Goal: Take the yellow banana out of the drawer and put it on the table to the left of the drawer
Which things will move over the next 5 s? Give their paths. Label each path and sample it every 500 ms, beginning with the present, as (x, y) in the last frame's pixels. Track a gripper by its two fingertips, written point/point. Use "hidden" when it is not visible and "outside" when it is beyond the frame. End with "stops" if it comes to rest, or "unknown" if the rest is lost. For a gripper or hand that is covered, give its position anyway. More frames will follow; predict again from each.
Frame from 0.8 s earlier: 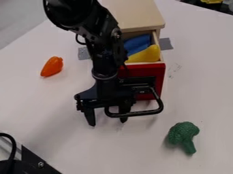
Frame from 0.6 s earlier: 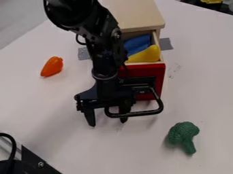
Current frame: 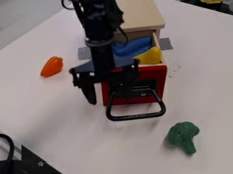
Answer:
yellow toy banana: (143, 59) (143, 59) (143, 59) (143, 59) (143, 59) (143, 59) (144, 59) (142, 58) (134, 54) (126, 49) (116, 46)
black robot gripper: (94, 104)/(127, 100) (100, 75)/(135, 68) (116, 70)/(141, 56) (118, 74)/(141, 58) (123, 66)/(145, 50) (127, 56)/(150, 42) (129, 61)/(150, 48) (130, 67)/(149, 54) (125, 63)/(142, 49) (119, 59)/(135, 45) (111, 55)/(125, 43)

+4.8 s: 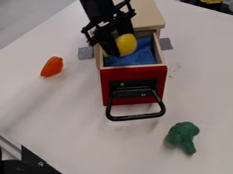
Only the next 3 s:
yellow toy banana: (121, 46) (108, 45) (95, 45) (89, 44) (70, 50) (47, 58) (47, 80)
black robot gripper: (116, 56)/(130, 43) (103, 54)/(117, 43) (89, 53)/(104, 43) (83, 51)/(98, 42) (64, 55)/(81, 49) (40, 61)/(60, 57) (40, 84)/(58, 78)

